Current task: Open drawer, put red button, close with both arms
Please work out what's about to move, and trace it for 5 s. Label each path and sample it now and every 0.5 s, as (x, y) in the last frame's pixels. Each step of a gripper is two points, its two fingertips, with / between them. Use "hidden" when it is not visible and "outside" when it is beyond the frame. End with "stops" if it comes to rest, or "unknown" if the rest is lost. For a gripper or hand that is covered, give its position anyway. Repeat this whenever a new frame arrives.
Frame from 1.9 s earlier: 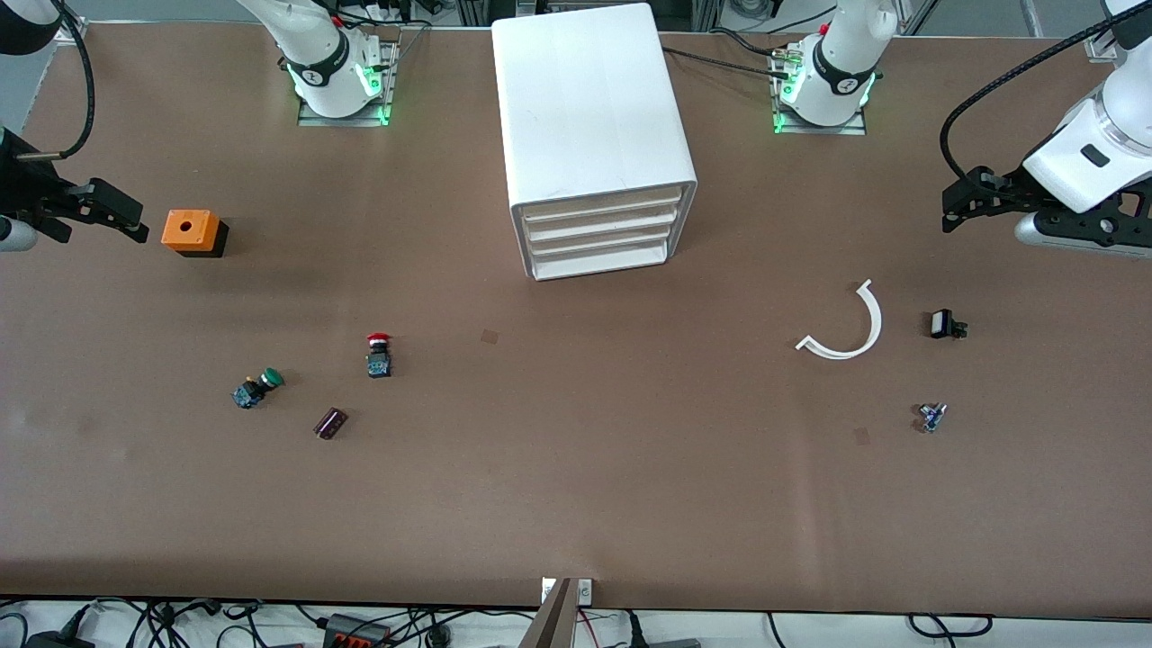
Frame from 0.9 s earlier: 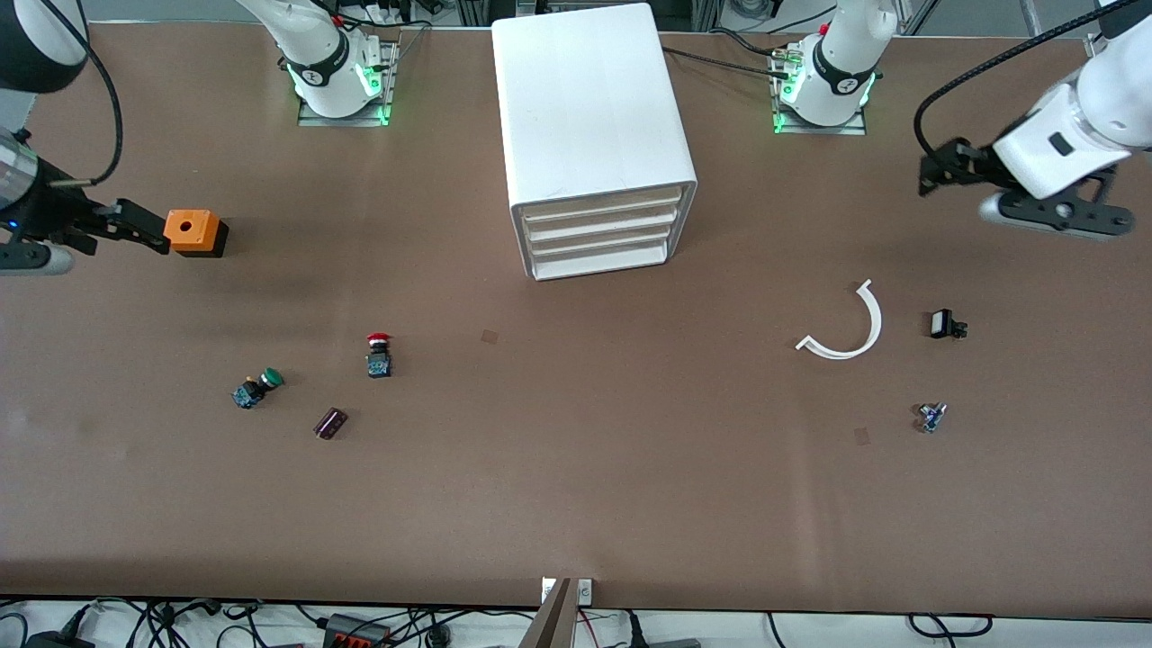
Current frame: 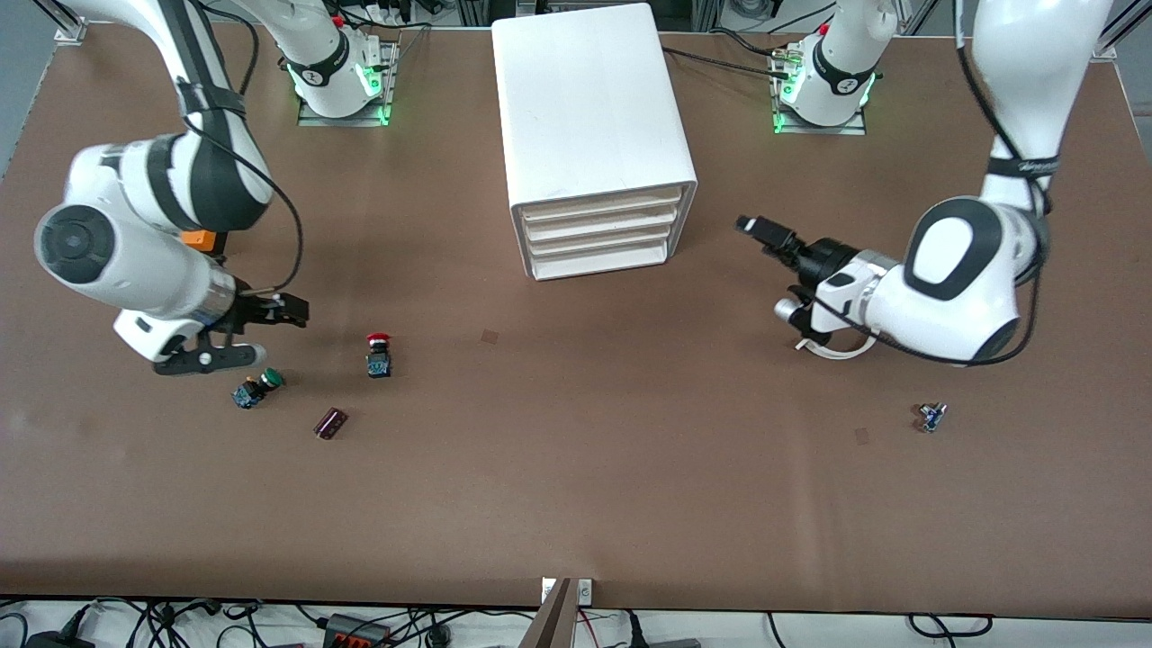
white drawer: (592, 139) (592, 139) (592, 139) (593, 142) (594, 146) (597, 167) (601, 198) (605, 223) stops
robot's left gripper: (734, 222)/(759, 246) (657, 243)/(669, 274) (636, 226)/(640, 253) (630, 213)/(632, 230) (628, 219)/(628, 222) (640, 263)/(641, 266) (643, 290)/(646, 300) (675, 279)/(696, 303) (780, 277)/(828, 299) (825, 300)/(884, 322) (820, 315)/(877, 336)
robot's right gripper: (244, 330)/(301, 323) (312, 359)/(364, 349) (332, 364)/(381, 354) (351, 366)/(399, 356) (355, 365)/(400, 355) (366, 374)/(386, 369) (376, 386)/(400, 378) (494, 339)/(518, 329) (565, 302)/(588, 292) (578, 295)/(600, 287) (587, 286)/(608, 278)

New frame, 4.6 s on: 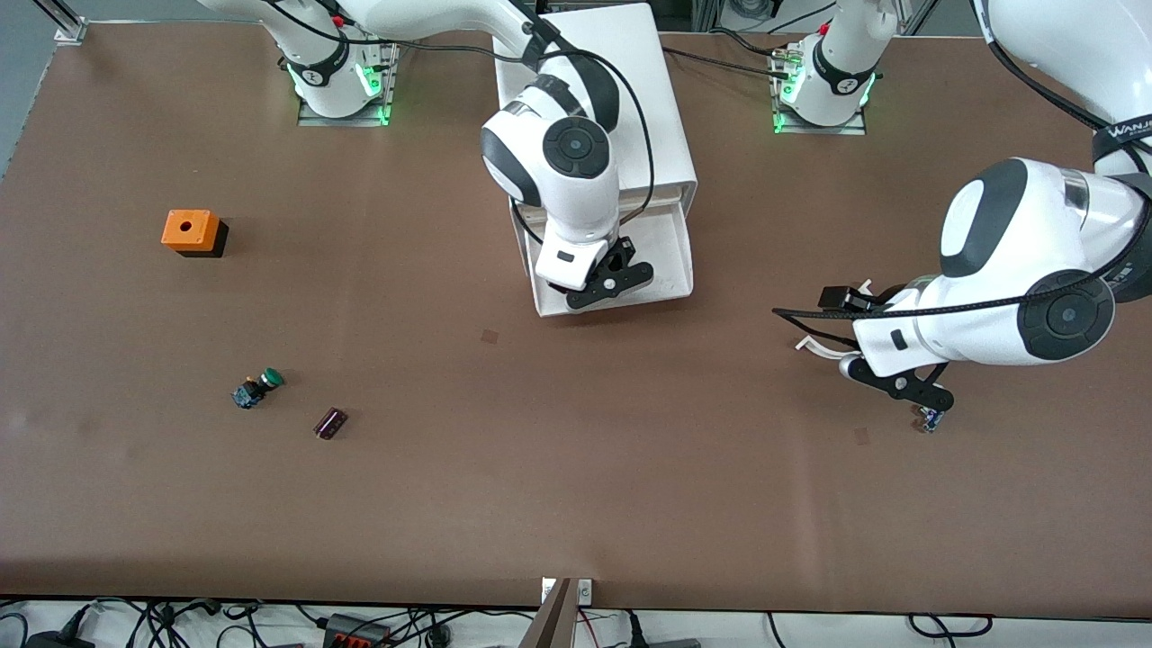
red push button: hidden hidden hidden hidden (594, 263) (594, 263) (592, 254) (589, 230) hidden hidden hidden
white drawer: (605, 223) (605, 223) (605, 223) (605, 223) (605, 223) (605, 223) (603, 213) (597, 174) (592, 140) stops
robot's left gripper: (828, 305)/(886, 326) (820, 315)/(877, 336) (818, 313)/(874, 333) (805, 324)/(862, 340) (679, 353)/(732, 354) (602, 329)/(651, 323) (601, 310)/(649, 305) (591, 269)/(640, 266) (587, 239)/(636, 239) (587, 242)/(635, 241) (645, 283)/(700, 278)
robot's right gripper: (580, 293)/(602, 284) (587, 284)/(608, 276) (576, 277)/(611, 264) (545, 305)/(602, 292) (369, 346)/(434, 343) (219, 369)/(288, 367) (170, 353)/(239, 357) (67, 313)/(135, 319) (50, 292)/(124, 297) (66, 270)/(140, 274) (85, 250)/(156, 253)

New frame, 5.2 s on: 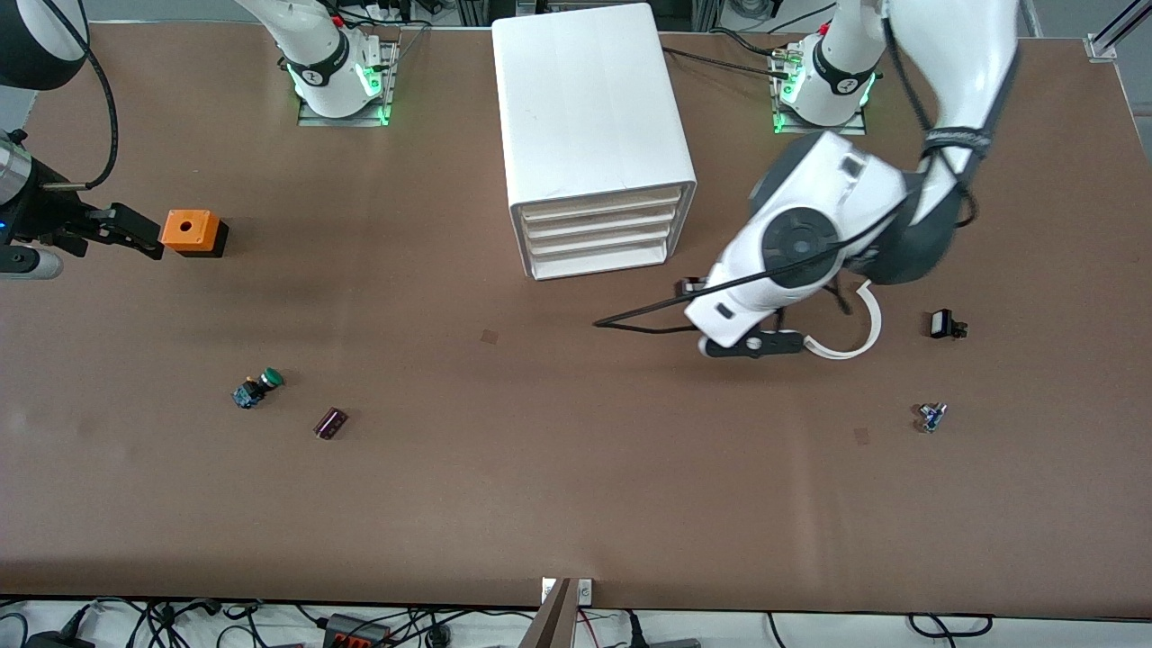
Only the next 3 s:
robot's left gripper: (694, 294)/(753, 291) (824, 254)/(894, 262) (932, 241)/(1005, 249) (934, 237)/(1005, 245) (939, 231)/(1009, 238) (939, 223)/(1009, 230) (937, 215)/(1008, 222)

